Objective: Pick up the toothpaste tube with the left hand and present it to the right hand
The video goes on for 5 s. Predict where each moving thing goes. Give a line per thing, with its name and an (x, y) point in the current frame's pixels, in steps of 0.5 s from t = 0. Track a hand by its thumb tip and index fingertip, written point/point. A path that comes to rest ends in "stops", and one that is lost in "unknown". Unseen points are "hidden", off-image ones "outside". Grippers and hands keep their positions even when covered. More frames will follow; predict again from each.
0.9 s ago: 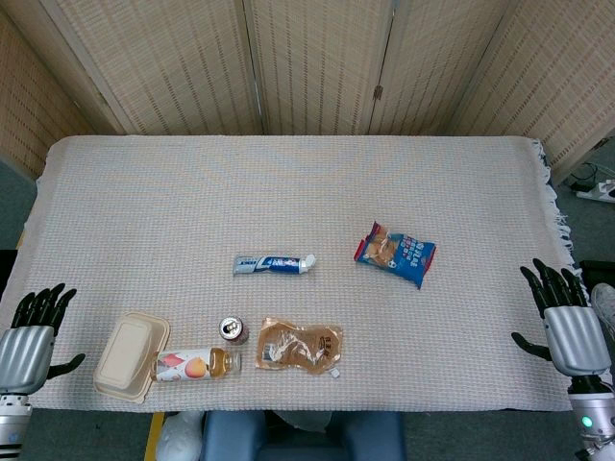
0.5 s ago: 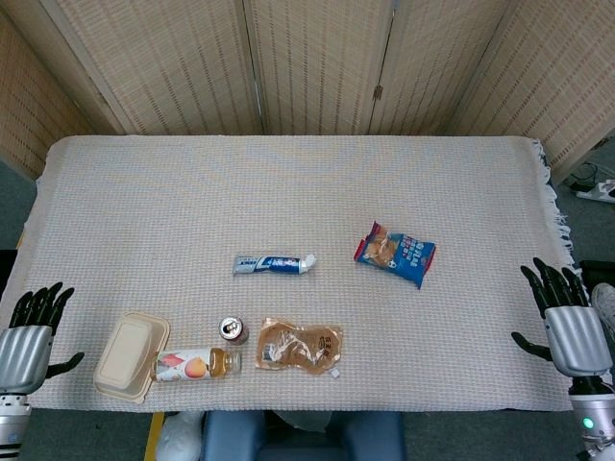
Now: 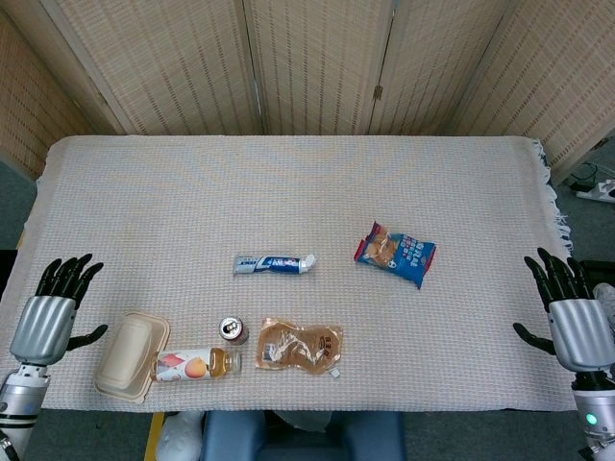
blue and white toothpaste tube: (273, 264) (273, 264) (273, 264) (273, 264) (273, 264) (273, 265) (273, 266) (273, 268) (273, 267) (274, 266) (291, 285)
left robot hand: (106, 327)/(102, 265) (181, 295)/(192, 244) (218, 286)/(230, 242) (247, 281)/(258, 244) (251, 276)/(259, 243) (250, 270)/(256, 241) (269, 278)/(278, 251) (268, 277)/(276, 256) (267, 277)/(271, 259) (266, 277)/(269, 258) (282, 294)/(285, 277)
right robot hand: (514, 326)/(526, 257) (508, 321)/(517, 254) (513, 323)/(523, 256) (517, 326)/(528, 258) (515, 326)/(527, 258) (516, 326)/(528, 259) (518, 328)/(531, 261) (519, 328)/(532, 260) (510, 327)/(521, 259) (459, 326)/(450, 267) (372, 331)/(352, 299)

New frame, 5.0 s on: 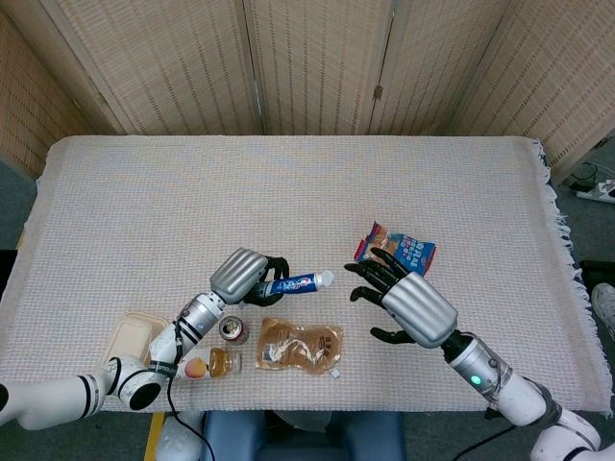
blue and white toothpaste tube: (291, 285) (296, 294) (296, 294) (295, 294) (296, 294) (302, 295) (306, 294) (307, 292) (305, 292) (305, 291) (302, 288)
left robot hand: (282, 294)/(285, 277) (286, 303)/(291, 285) (287, 303)/(292, 285) (287, 303)/(290, 285) (289, 303)/(292, 285) (295, 305)/(298, 287) (300, 305)/(303, 286) (301, 303)/(304, 283) (303, 303)/(306, 283) (303, 301)/(305, 281) (298, 298)/(301, 278)
right robot hand: (372, 331)/(352, 299) (355, 324)/(336, 294) (350, 321)/(333, 291) (358, 314)/(342, 283) (359, 315)/(341, 270) (343, 318)/(325, 253) (332, 310)/(309, 243) (324, 304)/(300, 238) (322, 300)/(298, 232) (332, 289)/(302, 232) (343, 286)/(313, 228)

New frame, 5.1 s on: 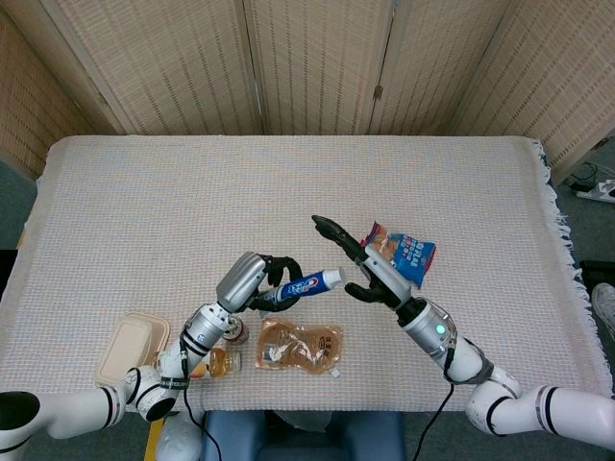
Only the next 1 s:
blue and white toothpaste tube: (301, 287) (281, 281) (244, 268)
left robot hand: (297, 298)/(300, 278) (275, 289)/(279, 272) (234, 270)/(245, 234)
right robot hand: (346, 286)/(316, 227) (374, 280)/(350, 208) (391, 286)/(374, 212)

